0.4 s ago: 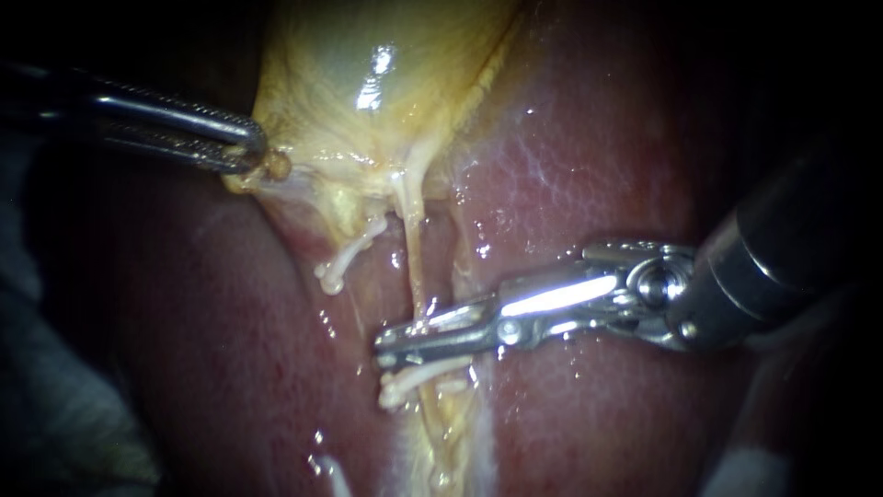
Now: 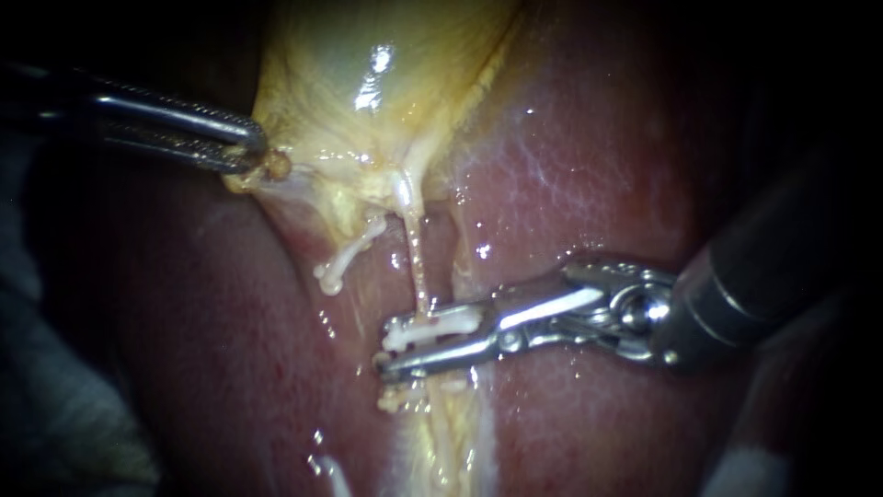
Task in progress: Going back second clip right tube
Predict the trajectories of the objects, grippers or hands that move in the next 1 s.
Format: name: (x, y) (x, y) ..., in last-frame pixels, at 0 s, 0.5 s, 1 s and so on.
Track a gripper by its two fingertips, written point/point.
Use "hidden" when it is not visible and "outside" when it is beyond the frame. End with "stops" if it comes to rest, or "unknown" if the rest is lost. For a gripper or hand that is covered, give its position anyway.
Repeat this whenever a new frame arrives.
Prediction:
right gripper: (385, 326)/(381, 373) (432, 293)/(413, 355) (506, 261)/(509, 348)

